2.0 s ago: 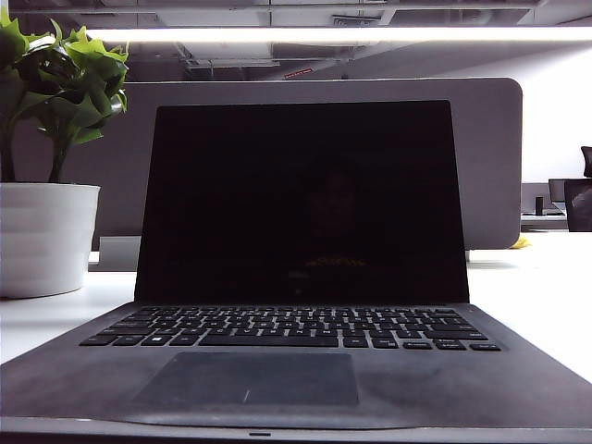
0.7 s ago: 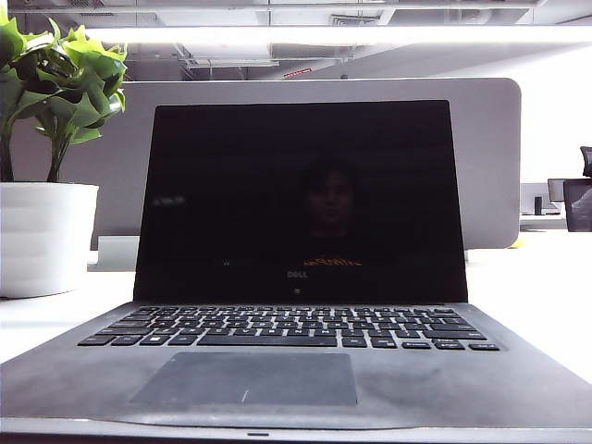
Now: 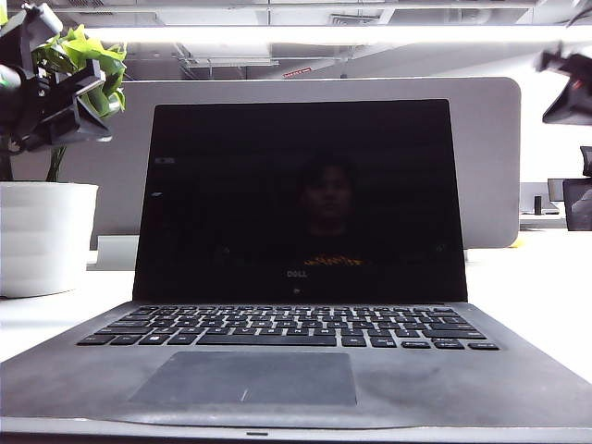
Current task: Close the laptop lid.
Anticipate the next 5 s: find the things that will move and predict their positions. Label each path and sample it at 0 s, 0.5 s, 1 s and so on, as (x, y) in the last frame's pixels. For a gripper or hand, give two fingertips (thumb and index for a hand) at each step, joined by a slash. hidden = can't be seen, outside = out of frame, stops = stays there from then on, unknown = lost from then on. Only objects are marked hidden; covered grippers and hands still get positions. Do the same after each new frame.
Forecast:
silver Dell laptop lid: (302, 203) (302, 203) (302, 203) (302, 200) (302, 195) (302, 185) (302, 171) (301, 170) (300, 175) (300, 196) (296, 352)
robot's left gripper: (104, 125)/(104, 125) (134, 144)/(134, 144) (161, 142)/(161, 142) (164, 141)/(164, 141) (165, 138)/(165, 138) (171, 130)/(171, 130) (176, 113)/(176, 113) (174, 138)/(174, 138) (173, 143)/(173, 143) (159, 205)/(159, 205) (102, 328)/(102, 328)
robot's right gripper: (540, 119)/(540, 119) (490, 134)/(490, 134) (445, 135)/(445, 135) (430, 136)/(430, 136) (427, 135)/(427, 135) (420, 128)/(420, 128) (418, 117)/(418, 117) (433, 132)/(433, 132) (413, 147)/(413, 147) (426, 202)/(426, 202) (460, 299)/(460, 299)

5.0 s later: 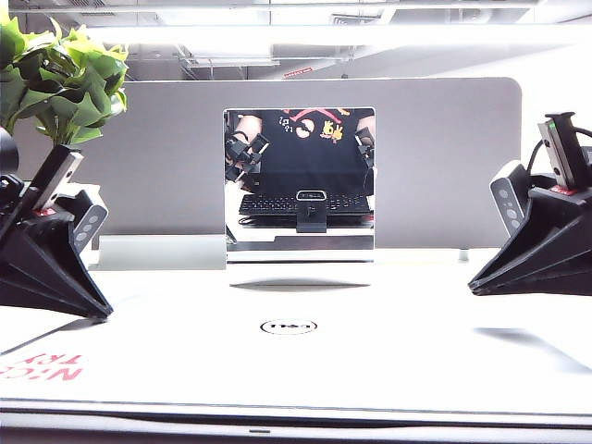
pale green water bottle: hidden hidden hidden hidden (183, 47) (188, 29) (187, 16) (184, 13) (182, 13) stops
human hand: outside outside outside outside (182, 54)/(188, 36) (188, 45)/(186, 23) (186, 37)/(182, 16) (184, 36)/(178, 14) (182, 36)/(176, 13) stops
robot's left gripper: (102, 328)/(102, 328) (148, 204)/(148, 204) outside outside outside outside stops
robot's right gripper: (460, 299)/(460, 299) (421, 179)/(421, 179) outside outside stops

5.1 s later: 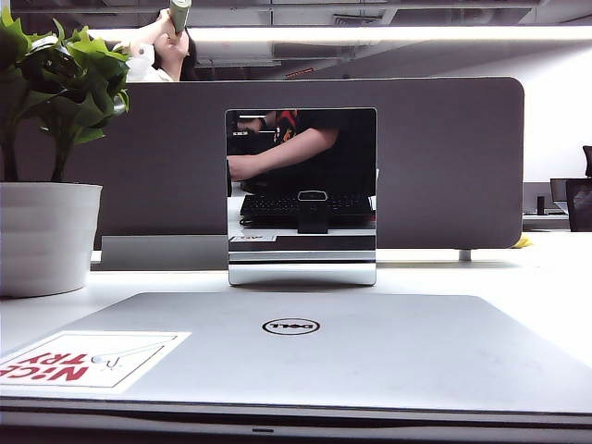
pale green water bottle: (179, 10) (179, 9) (179, 8) (179, 9) (179, 17) (181, 35) (176, 50) (168, 49) (168, 50) (174, 55) (177, 60)
human hand: (179, 34)/(173, 11) (179, 32)/(172, 9) (179, 32)/(172, 8) (178, 33)/(172, 9) (178, 36)/(175, 13) (179, 44)/(183, 22) (176, 55)/(181, 36) (171, 58)/(177, 38) (171, 58)/(177, 38) (171, 55)/(181, 39) (175, 57)/(184, 42)

